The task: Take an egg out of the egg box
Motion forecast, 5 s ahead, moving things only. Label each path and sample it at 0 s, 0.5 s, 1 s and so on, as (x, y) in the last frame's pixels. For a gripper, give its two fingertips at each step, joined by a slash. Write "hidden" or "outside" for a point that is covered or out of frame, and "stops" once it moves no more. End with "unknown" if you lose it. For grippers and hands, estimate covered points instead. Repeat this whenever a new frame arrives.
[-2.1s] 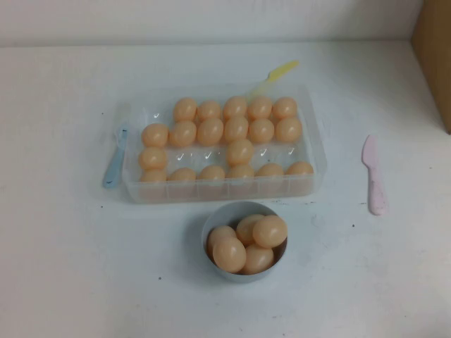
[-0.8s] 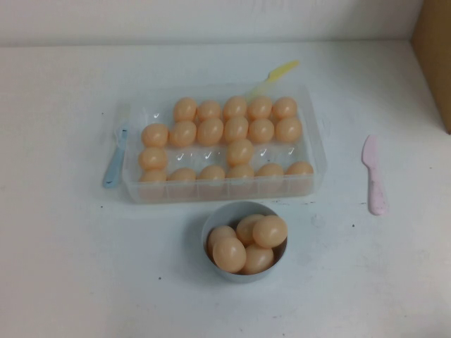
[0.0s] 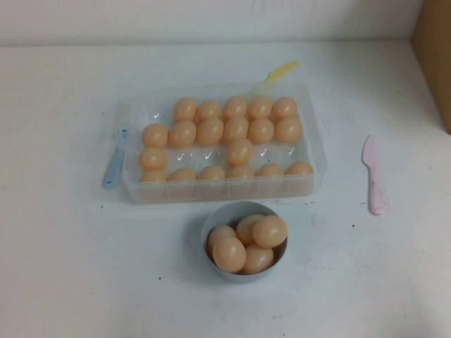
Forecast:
robot's right gripper: outside outside outside outside outside (364, 116)/(364, 116) (293, 111)/(310, 91) (285, 132)/(292, 107) (281, 138)/(287, 113) (284, 139)/(290, 114) (285, 139)/(291, 115)

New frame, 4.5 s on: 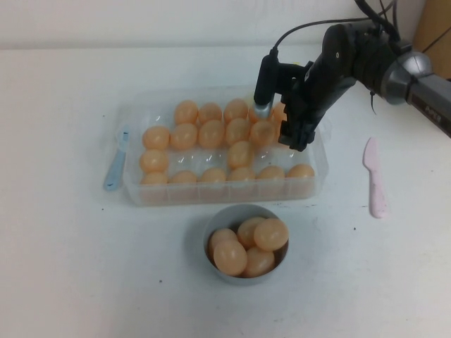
light brown egg: (288, 134) (287, 136) (286, 137) (292, 115) (275, 99) (245, 187) (237, 205) (233, 210) stops
robot's right gripper: (284, 139)/(289, 115) (285, 139)/(291, 115) (283, 144)/(288, 125) (289, 132)/(293, 112) (270, 116)/(274, 92) (241, 204)/(243, 179) (232, 223)/(235, 200) (242, 217)/(245, 190) (279, 190)/(280, 189) (384, 197)/(384, 197) outside

